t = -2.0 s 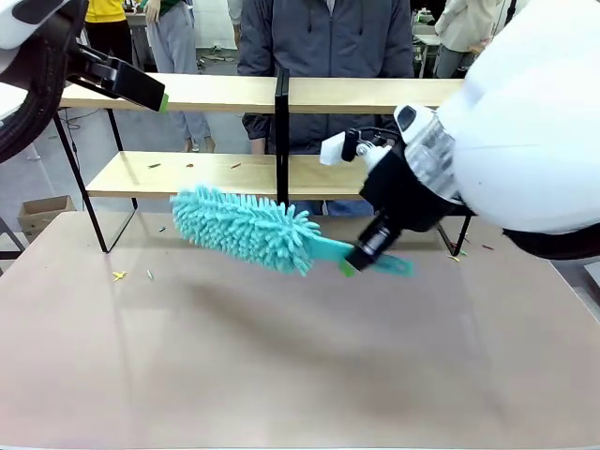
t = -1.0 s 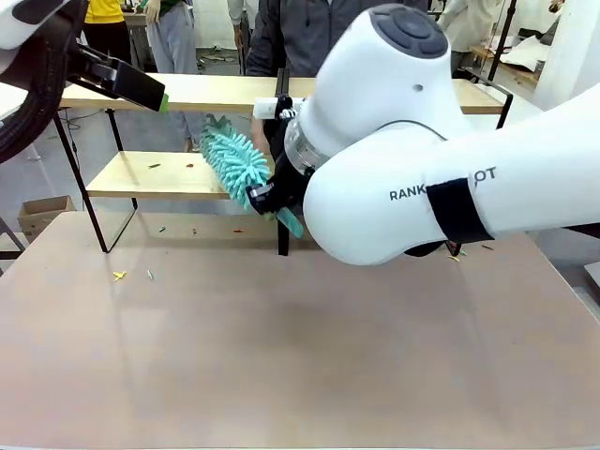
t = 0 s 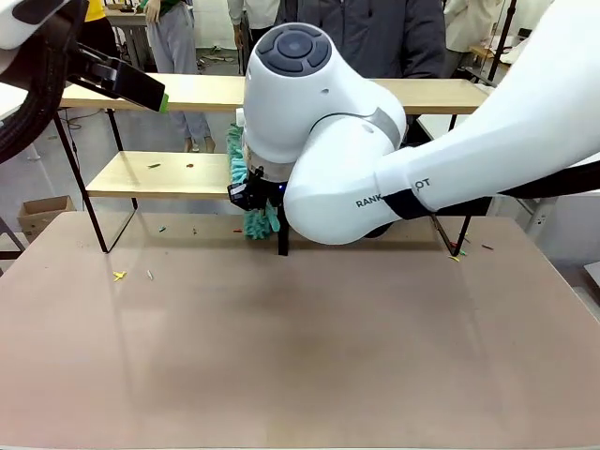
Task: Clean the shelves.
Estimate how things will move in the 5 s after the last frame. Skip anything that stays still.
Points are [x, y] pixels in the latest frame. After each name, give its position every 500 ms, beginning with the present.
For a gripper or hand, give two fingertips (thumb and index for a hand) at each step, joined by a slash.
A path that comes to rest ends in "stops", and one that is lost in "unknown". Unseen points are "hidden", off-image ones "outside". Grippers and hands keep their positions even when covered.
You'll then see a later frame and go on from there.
turquoise microfiber duster: [249, 170] [238, 177] [228, 173] [225, 172] [220, 169] [212, 164] [200, 164] [182, 170] [165, 176] [148, 176] [153, 194]
turquoise microfiber duster: [262, 203] [172, 194] [188, 187] hidden hidden hidden hidden hidden [294, 198] stops
small green scrap: [154, 166] [154, 166] [154, 166] [154, 166] [154, 166] [154, 166] [154, 166] hidden hidden hidden [99, 311]
small red scrap: [189, 166] [189, 166] [189, 166] [189, 166] hidden hidden hidden hidden hidden hidden [115, 270]
hand on the right: outside [390, 152]/[393, 163] outside outside outside outside outside outside [404, 169]/[408, 179] [401, 166]/[405, 176] [397, 163]/[401, 173]
robot's right gripper: [267, 209]/[261, 209] [253, 217]/[247, 217] [245, 211]/[239, 211] [246, 212]/[240, 212] [248, 208]/[242, 209] [244, 207]/[238, 208] [228, 197]/[223, 198] [221, 196]/[215, 197] [209, 205]/[204, 206] [208, 199]/[205, 201] [232, 213]/[229, 214]

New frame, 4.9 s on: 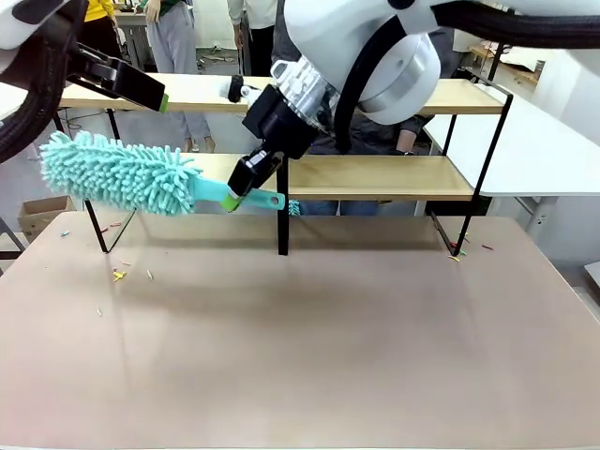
turquoise microfiber duster: [142, 177] [193, 263] [279, 305] [339, 279] [398, 254] hidden hidden hidden hidden [497, 176] [453, 257]
robot's left gripper: [160, 103]/[97, 77] [160, 103]/[97, 77] [160, 103]/[97, 76] [160, 103]/[97, 77] [160, 103]/[97, 76] [160, 103]/[97, 76] [160, 103]/[97, 77] [160, 103]/[97, 77] [160, 103]/[97, 77] [173, 147]/[117, 131] [75, 166]/[51, 198]
robot's right gripper: [229, 206]/[225, 207] [272, 272]/[269, 274] [347, 342]/[342, 344] [334, 338]/[329, 340] [529, 294]/[529, 295] outside outside outside outside outside [582, 336]/[588, 339]

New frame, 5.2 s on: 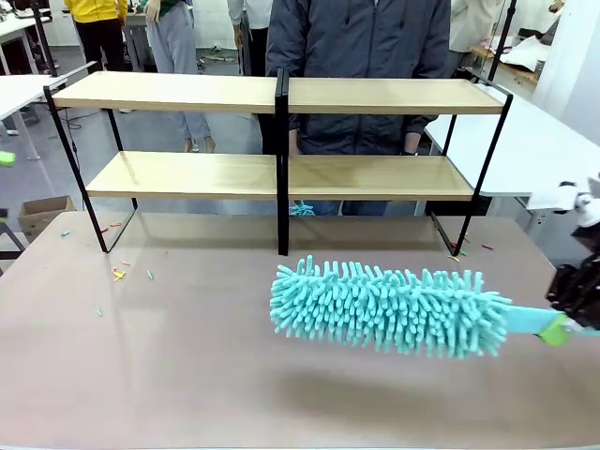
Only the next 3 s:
turquoise microfiber duster: [424, 311] [420, 335] [416, 358] [414, 368] stops
robot's left gripper: [14, 165]/[8, 212] outside/[5, 241] outside stops
robot's right gripper: [544, 339]/[549, 343] [517, 347]/[520, 350] [532, 334]/[546, 346] outside outside outside outside

